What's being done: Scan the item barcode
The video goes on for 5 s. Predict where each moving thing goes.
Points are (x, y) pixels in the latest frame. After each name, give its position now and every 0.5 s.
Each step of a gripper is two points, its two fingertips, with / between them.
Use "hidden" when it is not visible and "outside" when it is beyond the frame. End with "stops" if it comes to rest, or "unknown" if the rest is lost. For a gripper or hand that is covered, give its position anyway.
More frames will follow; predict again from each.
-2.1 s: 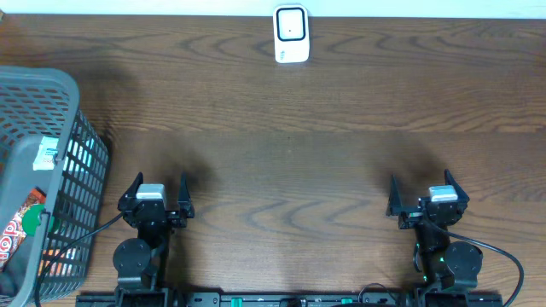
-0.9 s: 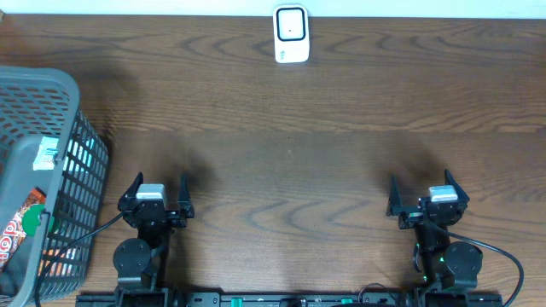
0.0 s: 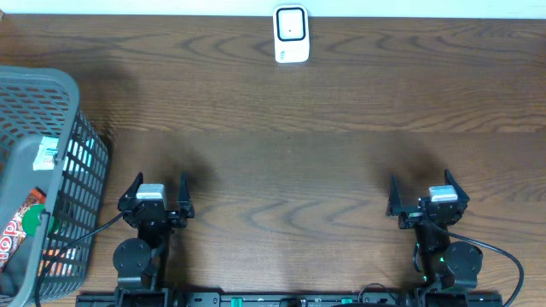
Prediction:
robot's left gripper: (146, 177)/(184, 176) (146, 176)/(185, 176) (148, 176)/(186, 177) (152, 180)/(189, 179) (177, 169)/(209, 167) (192, 170)/(220, 167) (178, 153)/(212, 153) (174, 152)/(210, 152) (87, 103)/(134, 84) outside outside/(14, 175)

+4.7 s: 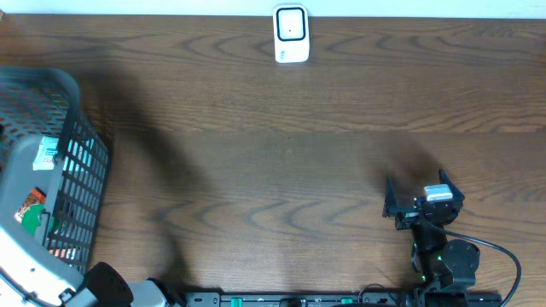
green-lidded jar: (38, 221) (38, 221) (40, 221) (41, 221) hidden hidden hidden hidden hidden hidden (55, 113)
robot's left gripper: outside (7, 222)/(22, 181) (34, 235)/(48, 198) (42, 240)/(55, 204) (51, 245)/(64, 209) (51, 246)/(65, 210) (47, 249)/(60, 213) (41, 241)/(53, 205) (32, 247)/(41, 210) (51, 244)/(58, 218) (51, 140)/(51, 106)

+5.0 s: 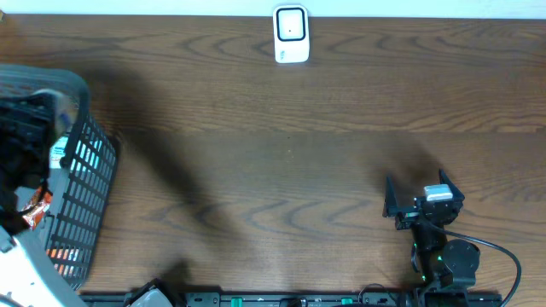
green-lidded jar: (55, 113) (245, 140) hidden hidden (260, 168) stops
robot's left gripper: (51, 140)/(51, 106) (225, 146)/(251, 128) (247, 185)/(262, 165) (257, 188)/(268, 168) (240, 184)/(257, 157) (203, 145)/(226, 109) (67, 151)/(94, 112) outside outside (47, 198)/(54, 156) (61, 185)/(69, 147)

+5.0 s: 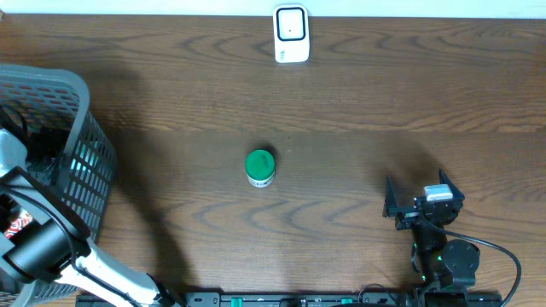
pale teal wipes packet: (70, 153) (41, 146) (13, 140) (151, 136) (277, 137) (320, 169) (325, 177) (328, 178) (341, 184) stops
robot's left gripper: (61, 185)/(69, 147) (67, 157)/(68, 154) outside (140, 130)/(142, 128) (286, 125)/(289, 125) (323, 163)/(338, 163) (328, 139)/(330, 140) (322, 167)/(323, 167) (327, 178)/(328, 178) (267, 107)/(295, 107) (26, 167)/(48, 125)

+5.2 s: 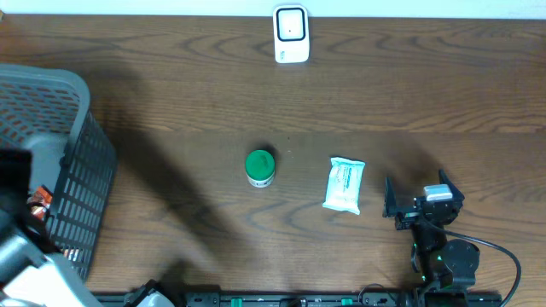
small orange pack: (60, 262) (60, 262) (60, 262) (60, 262) hidden (3, 196) (82, 142) (243, 127) (311, 157) (298, 161) (292, 157)
robot's left gripper: (1, 198)/(5, 152) (44, 248)/(39, 208) (28, 275)/(31, 233) (43, 277)/(45, 236) (60, 277)/(61, 235) (60, 249)/(60, 228) outside (245, 124)/(266, 114) (311, 157)/(329, 157) (296, 146)/(316, 165) (282, 93)/(309, 122)

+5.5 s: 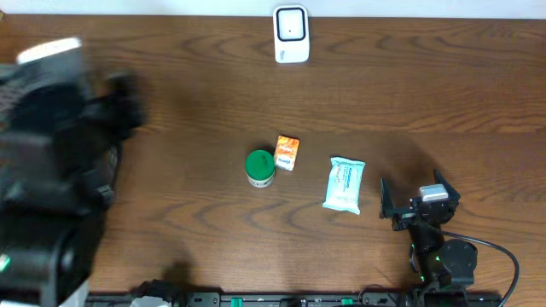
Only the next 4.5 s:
red candy bar: hidden hidden (22, 228) (22, 228) (22, 228) (20, 223) (36, 177) (65, 103) (236, 116) (327, 116)
robot's left gripper: (50, 105)/(110, 82) outside (31, 226)/(12, 195) (44, 218)/(28, 191) (45, 217)/(36, 200) (49, 223)/(49, 222) outside (98, 125)/(99, 123) (239, 139)/(241, 138) (342, 137)/(343, 137)

